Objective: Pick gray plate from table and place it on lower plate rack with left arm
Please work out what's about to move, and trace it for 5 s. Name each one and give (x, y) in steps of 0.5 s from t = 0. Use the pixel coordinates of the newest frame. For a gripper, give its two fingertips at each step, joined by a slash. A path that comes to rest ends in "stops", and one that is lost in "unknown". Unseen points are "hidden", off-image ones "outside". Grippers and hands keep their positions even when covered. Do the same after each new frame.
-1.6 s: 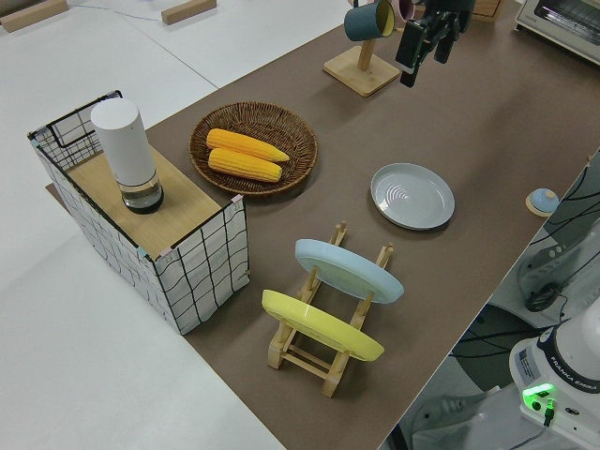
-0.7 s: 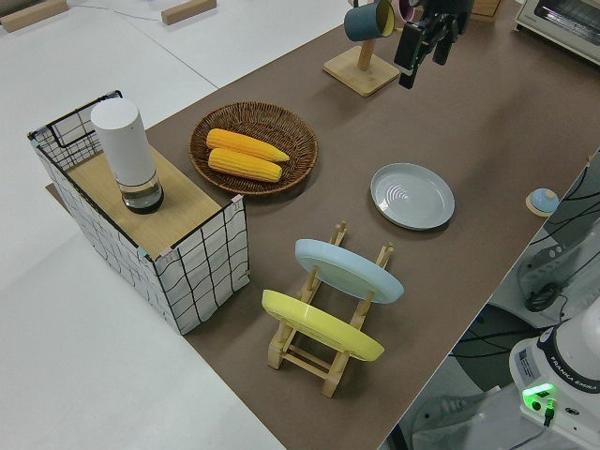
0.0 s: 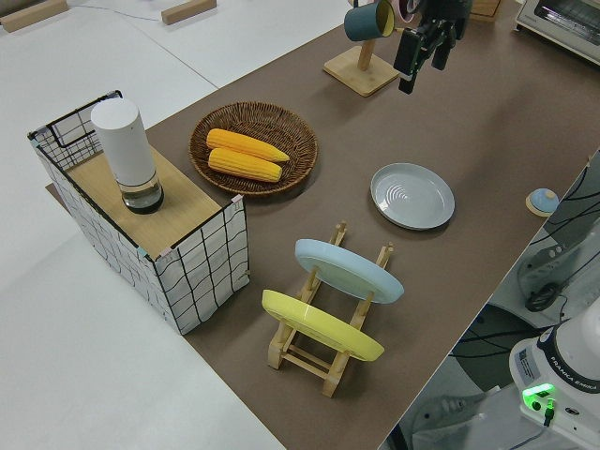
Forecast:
gray plate: (412, 196) (412, 196) (412, 196) (412, 196) (412, 196) (412, 196) (412, 197) (412, 195) (411, 192) (408, 189) (406, 185)
robot's left gripper: (435, 69)/(405, 91) (423, 96)/(395, 118) (419, 124)/(393, 147) (412, 153)/(387, 175) (408, 177)/(384, 199) (403, 191)/(379, 212) (399, 198)/(375, 218) (388, 208)/(380, 215) (385, 210)/(382, 212) (384, 210)/(382, 211) (382, 198)/(380, 200)

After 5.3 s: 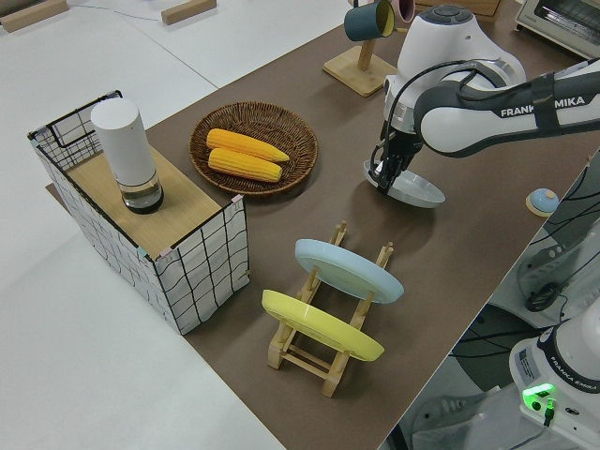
gray plate: (404, 184) (413, 158) (425, 132) (419, 139) (407, 158) (395, 177) (386, 194) (377, 208) (374, 209) (370, 209) (369, 211)
robot's left gripper: (383, 190)/(381, 191) (392, 162)/(390, 164) (404, 135)/(402, 137) (402, 127)/(400, 128) (388, 147)/(386, 148) (377, 157)/(375, 157) (369, 177)/(368, 177) (361, 196)/(360, 196) (359, 209)/(359, 209) (359, 207)/(359, 207) (360, 192)/(360, 192)

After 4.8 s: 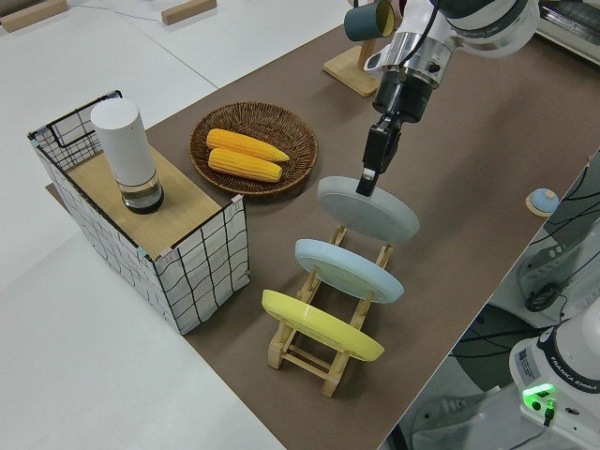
gray plate: (368, 209) (369, 214) (370, 220) (371, 225) stops
robot's left gripper: (361, 195)/(361, 195) (358, 200)/(358, 200) (368, 202)/(368, 202) (373, 206)/(373, 206) (373, 211)/(373, 210) (374, 212)/(374, 202) (369, 185)/(369, 176) (385, 135)/(384, 138) (414, 95)/(403, 109) (420, 67)/(394, 83) (411, 62)/(383, 82)

